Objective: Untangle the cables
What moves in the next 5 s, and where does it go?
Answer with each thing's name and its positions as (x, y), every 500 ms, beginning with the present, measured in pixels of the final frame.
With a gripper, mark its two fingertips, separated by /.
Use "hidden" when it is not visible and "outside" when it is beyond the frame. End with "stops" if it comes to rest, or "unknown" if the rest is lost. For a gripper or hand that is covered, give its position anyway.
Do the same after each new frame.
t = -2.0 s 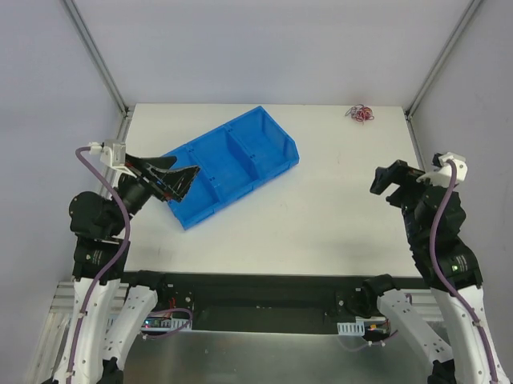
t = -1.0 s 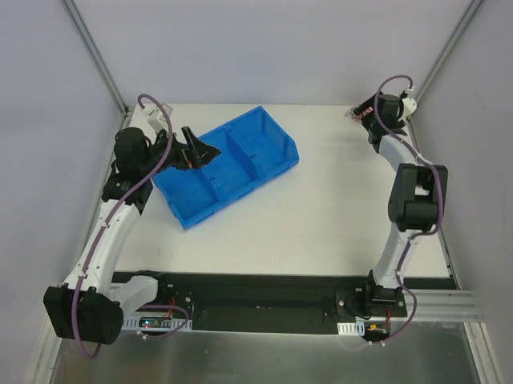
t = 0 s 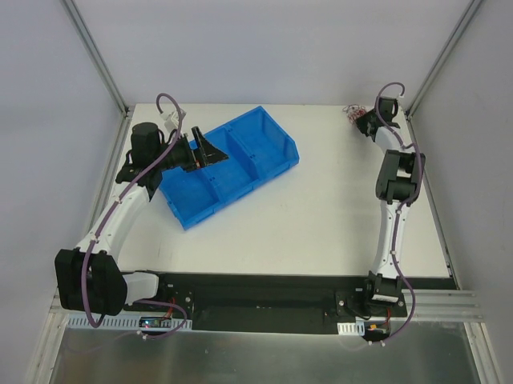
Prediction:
dark purple cable: (353, 111) (330, 148) (297, 214) (268, 227) (263, 230) (265, 230) (264, 227) (256, 213) (259, 217) (256, 213) (259, 194)
red cable: (358, 113) (338, 150) (306, 213) (277, 223) (273, 225) (274, 224) (272, 223) (259, 216) (262, 222) (258, 216) (256, 213)
red cable: (359, 114) (339, 152) (307, 214) (278, 225) (274, 227) (275, 226) (273, 225) (260, 219) (263, 225) (259, 219) (255, 218)
white cable: (358, 114) (338, 151) (306, 213) (277, 224) (273, 225) (274, 225) (272, 224) (259, 217) (262, 223) (259, 216) (257, 214)
robot's left gripper: (214, 160)/(228, 154) (222, 163)/(232, 159) (247, 178)/(257, 178) (262, 203)/(271, 204) (256, 219)/(263, 220) (258, 223)/(264, 224) (262, 227)/(262, 227) (264, 210)/(264, 210) (268, 212)/(268, 213) (264, 207)/(264, 207) (264, 162)/(264, 162)
robot's right gripper: (357, 122)/(357, 122) (336, 154)/(336, 154) (303, 218)/(303, 218) (281, 228)/(281, 228) (277, 229)/(277, 229) (278, 229)/(278, 229) (278, 228)/(278, 228) (278, 223)/(290, 221) (265, 220)/(279, 217) (261, 214)/(264, 214) (261, 214)/(263, 214)

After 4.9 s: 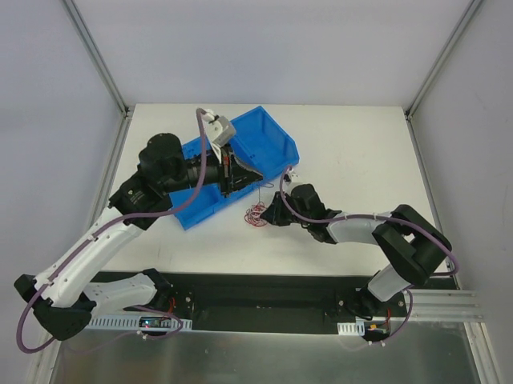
dark purple cable: (260, 201) (251, 148) (234, 138) (251, 158) (269, 199) (267, 243) (267, 244) (263, 240) (244, 225) (243, 231) (243, 239)
red cable: (256, 214) (252, 211) (258, 211) (307, 203) (320, 203) (297, 212) (297, 213) (294, 212) (302, 211) (313, 212) (317, 212)
red cable: (256, 218) (252, 217) (254, 218) (303, 209) (317, 210) (297, 217) (297, 218) (294, 218) (302, 216) (313, 219) (318, 221)
white cable: (257, 214) (254, 211) (260, 212) (308, 202) (322, 201) (299, 211) (299, 211) (296, 211) (324, 208) (335, 210) (339, 210)
robot's left gripper: (264, 174)/(264, 174) (249, 87)/(249, 87) (193, 29)/(193, 29) (212, 114)/(212, 114) (230, 222)/(231, 222) (255, 217)/(267, 223) (285, 222)/(290, 223) (276, 221)/(276, 221) (215, 186)/(215, 186) (241, 198)/(241, 198) (242, 229)/(243, 229)
robot's right gripper: (261, 215)/(264, 215) (259, 209)/(259, 209) (265, 213)/(265, 213) (309, 208)/(309, 208) (320, 210)/(320, 210) (305, 215)/(305, 215) (304, 214)/(304, 214) (312, 212)/(312, 212) (346, 213)/(346, 213) stops

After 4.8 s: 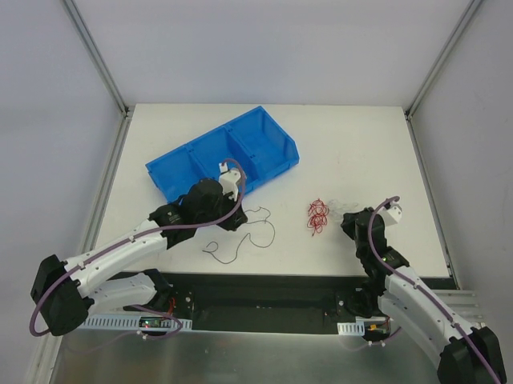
dark purple cable: (244, 236) (239, 246) (237, 251) (237, 252) (237, 252) (237, 252) (231, 236) (223, 215) (207, 185) (190, 157) (184, 146)
robot's left gripper: (247, 218)/(248, 218) (248, 239)/(248, 239) (242, 244)/(255, 247) (239, 256)/(253, 248) (239, 254)/(249, 246) (236, 254)/(246, 247) (231, 240)/(231, 240) (228, 192)/(228, 192) (196, 145)/(196, 145) (176, 98)/(176, 98) (161, 88)/(161, 88)

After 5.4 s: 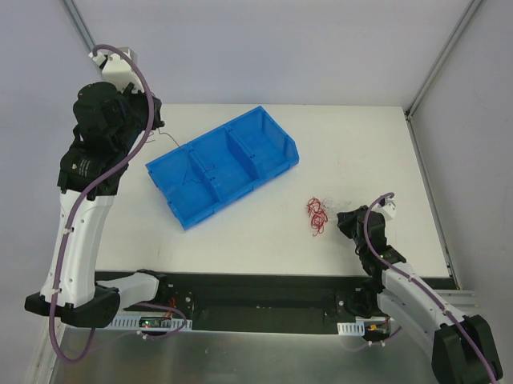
dark purple cable: (179, 158) (184, 181) (186, 190) stops
red cable: (316, 211) (316, 211) (315, 211) (313, 211) (305, 213) (287, 228) (286, 230) (283, 229) (281, 227) (283, 223) (281, 211)
red cable: (318, 222) (318, 222) (318, 222) (318, 222) (311, 223) (299, 227) (297, 228) (296, 230) stops
white cable: (334, 208) (334, 208) (332, 208) (329, 207) (319, 207) (298, 211) (295, 211) (302, 209) (315, 210) (316, 215) (303, 216)
robot's left gripper: (159, 99)/(159, 99) (173, 150)/(174, 150) (200, 173)/(200, 173) (172, 180)/(195, 175) (252, 213)/(265, 216) (272, 218)/(286, 223) (277, 228)/(286, 231) (274, 232)/(274, 232) (260, 228)/(260, 228) (258, 219)/(258, 219) (258, 180)/(258, 180)
robot's right gripper: (340, 214)/(340, 214) (339, 214)/(339, 214) (339, 214)/(339, 214) (335, 213)/(335, 213) (323, 212)/(323, 212) (300, 212)/(300, 212) (302, 210)/(302, 210) (310, 210)/(310, 210) (319, 208)/(319, 208) (330, 209)/(340, 215) (287, 216)/(305, 212)

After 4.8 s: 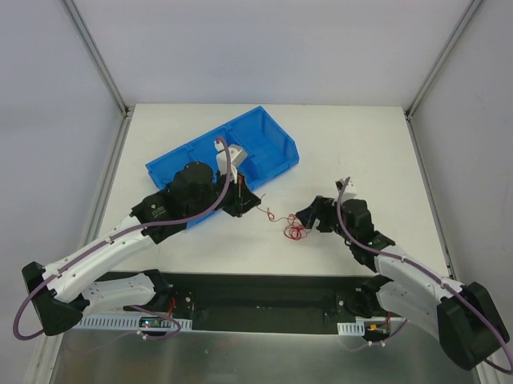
red cable: (283, 219) (277, 197) (269, 169) (252, 158) (252, 177) (262, 220) (259, 226) (256, 231) (257, 229) (259, 223) (252, 217)
white cable: (308, 216) (296, 216) (292, 209) (309, 201) (319, 201) (295, 203) (289, 204) (287, 205) (291, 205) (299, 204) (303, 205)
robot's left gripper: (261, 200)/(261, 200) (257, 157)/(257, 157) (255, 115)/(255, 115) (183, 99)/(183, 99) (175, 141)/(175, 141) (223, 225)/(223, 225) (247, 221)/(259, 227) (265, 225)/(276, 229) (276, 222)/(285, 225) (269, 219)/(269, 219) (234, 201)/(234, 201)
robot's right gripper: (297, 213)/(315, 214) (286, 214)/(305, 211) (286, 200)/(303, 204) (314, 202)/(319, 206) (326, 204)/(326, 204) (290, 203)/(290, 203) (283, 204)/(283, 204) (286, 202)/(286, 202) (289, 200)/(289, 200) (298, 200)/(298, 200) (317, 208)/(317, 208)

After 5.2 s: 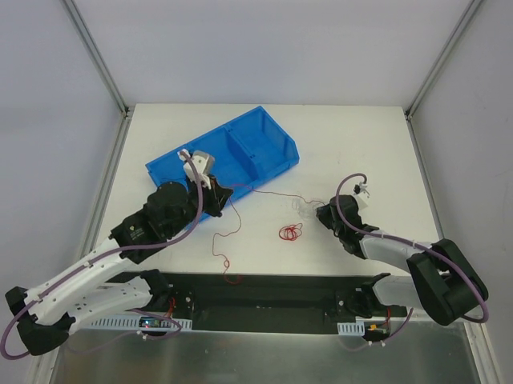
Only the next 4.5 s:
red cable: (247, 214) (272, 217) (273, 220) (271, 221) (270, 222) (271, 224) (271, 226) (269, 223) (276, 198) (279, 147)
white cable: (304, 206) (302, 203) (300, 204) (294, 206) (293, 206) (292, 207) (290, 207) (284, 206) (281, 201) (279, 205)
robot's left gripper: (232, 188)/(233, 188) (239, 127)/(239, 127) (251, 169)/(271, 179) (260, 209)/(281, 209) (277, 214)/(285, 214) (280, 217)/(292, 218) (280, 217)/(280, 217) (282, 208)/(283, 208) (275, 162)/(276, 162) (264, 117)/(264, 117)
robot's right gripper: (318, 209)/(318, 209) (319, 208)/(319, 208) (306, 206)/(307, 207) (300, 204)/(304, 206) (298, 204)/(302, 206) (298, 204)/(302, 206) (295, 202)/(304, 207) (283, 204)/(294, 208) (283, 203)/(299, 208) (287, 202)/(304, 205)

